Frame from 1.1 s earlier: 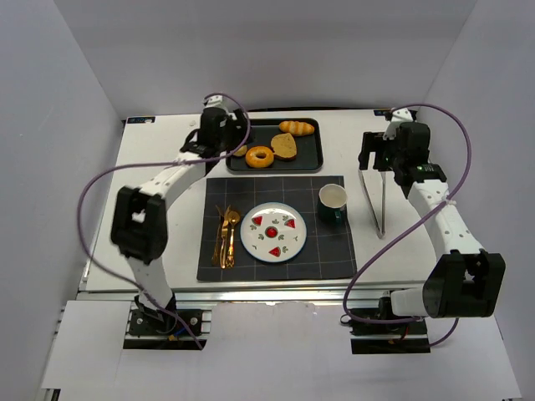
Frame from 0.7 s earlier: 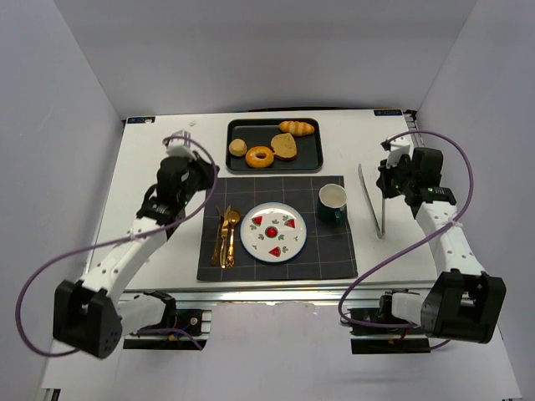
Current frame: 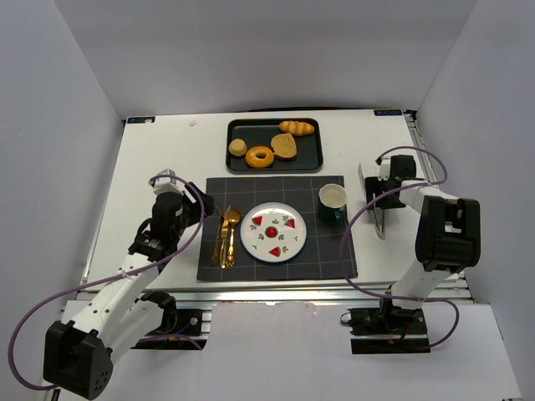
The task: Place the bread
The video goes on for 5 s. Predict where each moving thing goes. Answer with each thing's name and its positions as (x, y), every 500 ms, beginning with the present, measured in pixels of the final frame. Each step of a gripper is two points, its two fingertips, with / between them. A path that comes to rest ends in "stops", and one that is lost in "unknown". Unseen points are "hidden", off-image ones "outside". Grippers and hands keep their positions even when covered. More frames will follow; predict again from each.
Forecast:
metal tongs: (375, 200) (359, 179) (316, 135) (289, 150) (293, 151) (292, 158) (291, 157) (285, 155) (286, 160) (289, 163) (296, 170)
robot's right gripper: (368, 207)/(389, 206) (369, 194)/(373, 193) (309, 141)/(316, 133) (290, 157)/(295, 149) (293, 158)/(300, 149) (295, 165)/(298, 161) (296, 161)/(298, 157) (287, 165)/(293, 156) (288, 167)/(294, 158) (289, 166)/(292, 161) (306, 198)/(307, 192)

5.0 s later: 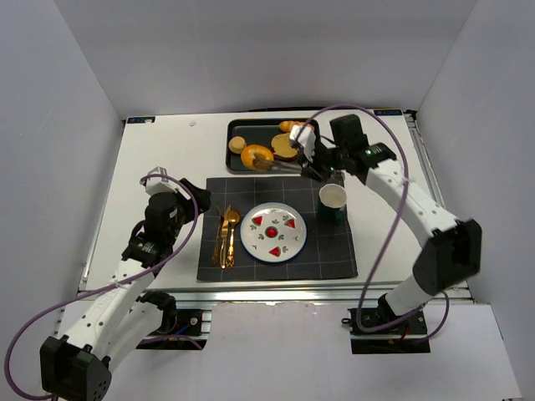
metal tongs: (296, 169) (306, 223) (300, 206) (277, 161) (268, 162) (267, 172) (268, 172) (272, 170) (318, 187) (370, 209) (385, 216)
golden bagel: (257, 157) (266, 223) (265, 233) stops
robot's left gripper: (191, 200)/(208, 191) (194, 199)/(211, 190) (194, 198)/(211, 189) (194, 196)/(210, 187) (196, 197)/(212, 187) (197, 199)/(213, 189) (199, 201)/(215, 192) (199, 201)/(215, 191) (228, 198)/(234, 196) (239, 197)/(248, 195) (232, 195)/(242, 193)
robot's right gripper: (301, 174)/(303, 169) (316, 231)/(316, 221) (306, 211)/(307, 203) (273, 155)/(281, 149) (265, 156)/(276, 154) (264, 155)/(275, 153) (269, 164)/(277, 161) (275, 161)/(275, 161) (363, 138)/(363, 138) (384, 186)/(407, 184) (393, 154)/(420, 154)

